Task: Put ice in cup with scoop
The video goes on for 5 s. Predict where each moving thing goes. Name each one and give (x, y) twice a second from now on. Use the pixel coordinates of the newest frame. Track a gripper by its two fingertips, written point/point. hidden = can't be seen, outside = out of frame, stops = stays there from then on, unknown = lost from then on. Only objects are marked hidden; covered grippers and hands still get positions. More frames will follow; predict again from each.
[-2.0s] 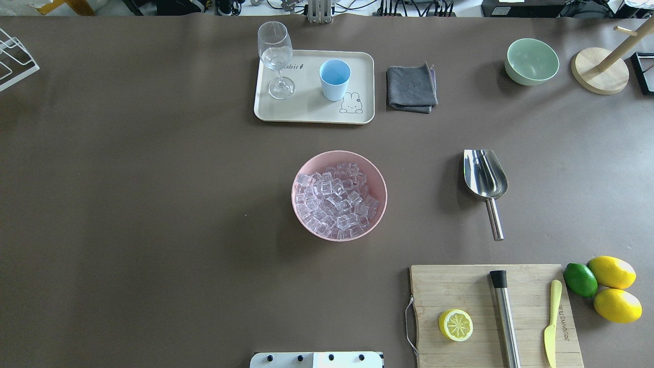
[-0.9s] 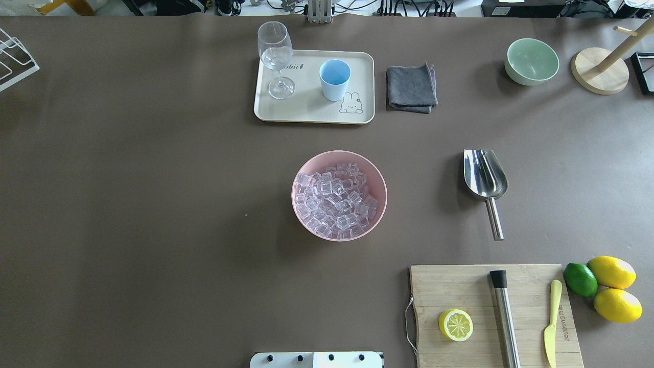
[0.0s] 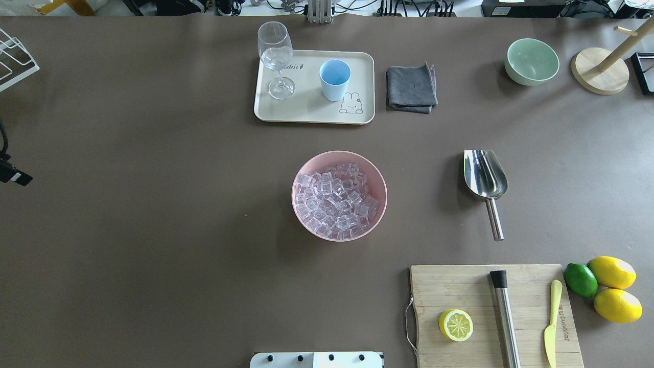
robot's left gripper: (12, 161)/(30, 181) (105, 172)/(111, 201) (179, 192)/(179, 228) (219, 209)/(220, 248) (242, 222)/(243, 261) (265, 219)/(264, 257) (278, 210)/(277, 248) (277, 200)/(277, 237) stops
robot's right gripper: outside outside (605, 167)/(648, 166) (524, 191)/(567, 193) (484, 211)/(524, 213) (473, 225)/(512, 227) (475, 231)/(512, 234) (478, 234)/(508, 235) (481, 235)/(502, 236) stops

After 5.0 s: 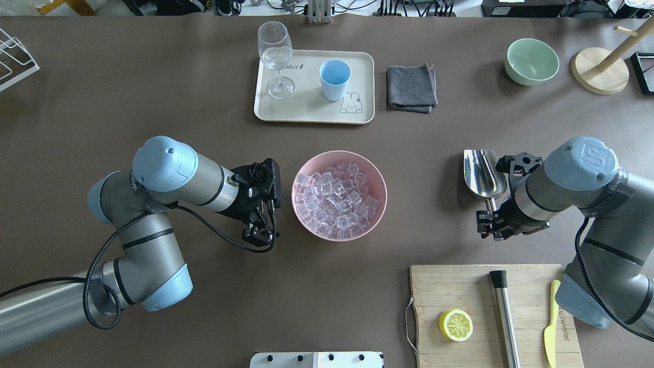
metal scoop: (487, 186) (488, 185) (490, 183) (498, 165) (507, 138) (506, 123) (477, 138) (440, 161) (417, 166) hidden (390, 184)
robot's right gripper: (482, 236)/(501, 237) (484, 236)/(499, 236) (492, 229)/(501, 229) (527, 194)/(537, 193) (539, 181)/(548, 179) (520, 180)/(530, 177) (499, 198)/(510, 192) (486, 210)/(497, 202) (471, 205)/(479, 196) (461, 206)/(466, 194) (458, 202)/(461, 190)

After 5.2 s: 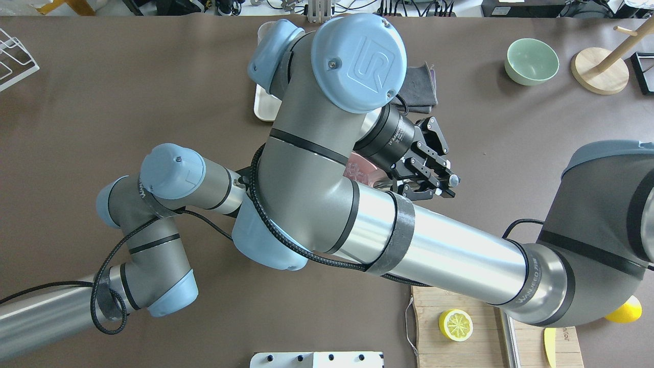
metal scoop: (390, 184) (381, 186) (379, 188) (376, 191) (376, 195) (377, 199) (378, 201) hidden (371, 210) (367, 213) (363, 215)
pink bowl of ice: (339, 195) (339, 195) (339, 195) (339, 195) (341, 196) (343, 197) (346, 198) (349, 201) (346, 204) (346, 210) (345, 216)
robot's right gripper: (451, 196)/(454, 185) (444, 199)/(447, 188) (443, 198)/(445, 187) (432, 201)/(434, 190) (428, 204)/(430, 194) (428, 203)/(430, 193) (436, 205)/(437, 195) (440, 206)/(440, 196) (431, 207)/(432, 197) (428, 209)/(428, 199) (426, 211)/(424, 202)

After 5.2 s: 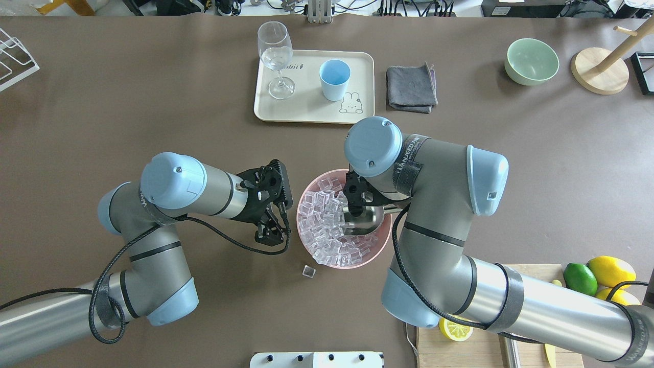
metal scoop: (361, 217) (356, 219) (354, 210) (353, 195) (353, 181) (353, 174) (354, 169) (357, 170) (360, 170) (363, 167) (371, 156)
pink bowl of ice: (344, 219) (343, 223) (341, 218) (340, 209) (339, 200) (339, 196) stops
clear ice cube: hidden hidden hidden hidden (329, 174) (328, 169) (328, 163) (329, 163) (330, 163) (333, 160) (343, 147)
robot's right gripper: (423, 214)/(422, 205) (421, 213)/(419, 205) (423, 206)/(421, 197) (419, 193)/(417, 185) (416, 182)/(414, 173) (416, 172)/(414, 163) (418, 173)/(417, 164) (417, 179)/(416, 170) (419, 180)/(418, 172) (424, 179)/(423, 170) (434, 168)/(434, 160)

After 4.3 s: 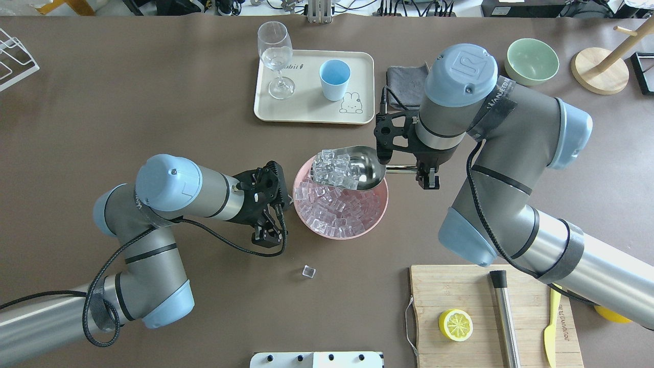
metal scoop: (362, 169) (366, 165) (384, 137) (402, 109) (419, 81) (406, 67) (393, 54) (382, 43) hidden hidden hidden
clear ice cube: (331, 162) (336, 157) (358, 125) (381, 93) (402, 62) (390, 50) (379, 39) (369, 30) hidden hidden hidden
robot's right gripper: (422, 180)/(421, 171) (429, 174)/(428, 165) (442, 157)/(445, 149) (452, 146)/(458, 140) (454, 136)/(461, 130) (429, 110)/(438, 105) (413, 94)/(422, 89) (405, 86)/(414, 81) (399, 91)/(408, 87) (380, 107)/(390, 102) (385, 123)/(394, 118)

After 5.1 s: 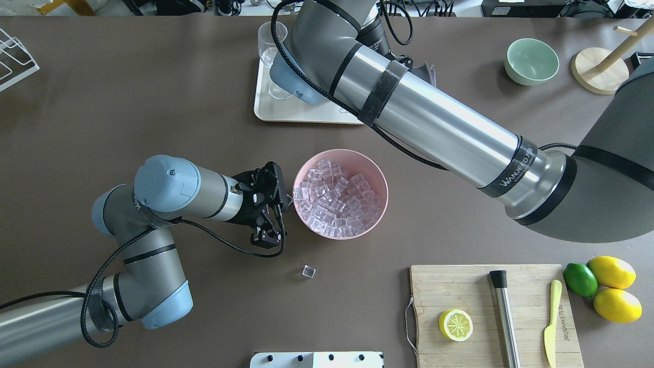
metal scoop: hidden hidden hidden hidden hidden (442, 124) (485, 141) (488, 161) (479, 181) (475, 190) (473, 193)
robot's left gripper: (276, 197)/(282, 234) (236, 185)/(241, 221) (148, 156)/(155, 190) (60, 145)/(69, 176) outside outside outside outside outside outside outside
robot's right gripper: (387, 125)/(396, 120) (388, 129)/(397, 124) (381, 130)/(390, 125) (379, 130)/(388, 125) (403, 143)/(412, 138) (474, 183)/(484, 179) (499, 201)/(509, 199) (488, 223)/(498, 223) (481, 239)/(490, 239) (479, 247)/(488, 247) (478, 250)/(487, 250)

